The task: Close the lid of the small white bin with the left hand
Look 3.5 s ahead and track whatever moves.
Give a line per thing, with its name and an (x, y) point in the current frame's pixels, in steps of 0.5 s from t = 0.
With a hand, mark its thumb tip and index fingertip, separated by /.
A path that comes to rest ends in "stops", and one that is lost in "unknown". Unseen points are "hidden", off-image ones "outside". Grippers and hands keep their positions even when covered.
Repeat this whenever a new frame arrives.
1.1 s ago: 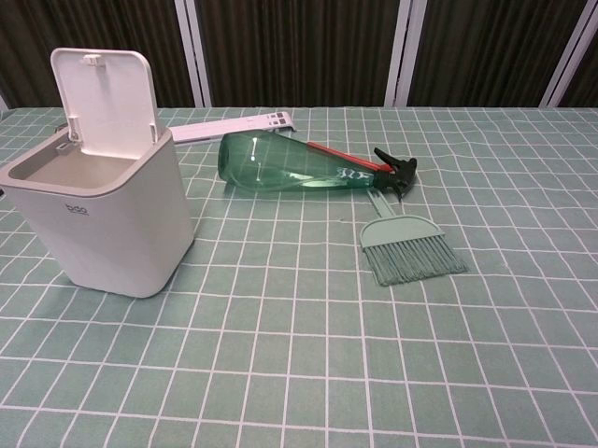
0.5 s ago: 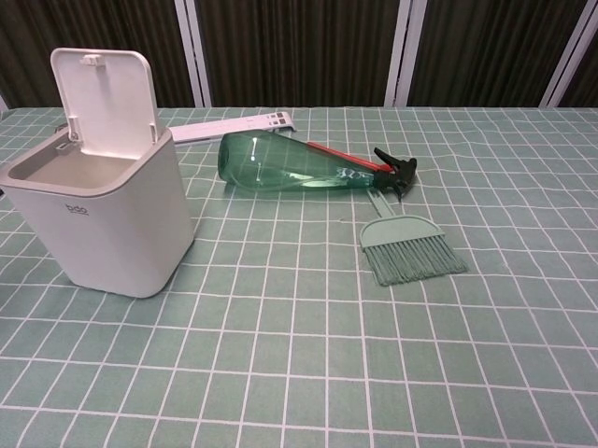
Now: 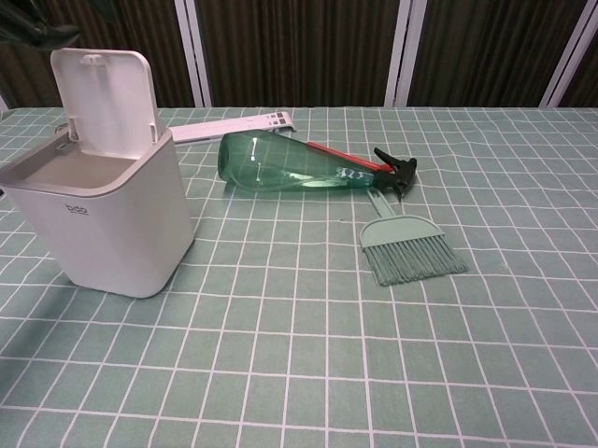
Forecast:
white bin lid: (107, 103) (105, 103) (96, 111) (85, 139) (86, 157) stops
black five-fingered robot hand: (78, 32)/(112, 21) (97, 57)/(133, 52) (62, 75)/(106, 74) (30, 121)/(78, 130) (35, 153)/(80, 164) (41, 133)/(93, 135) (42, 93)/(107, 85) outside

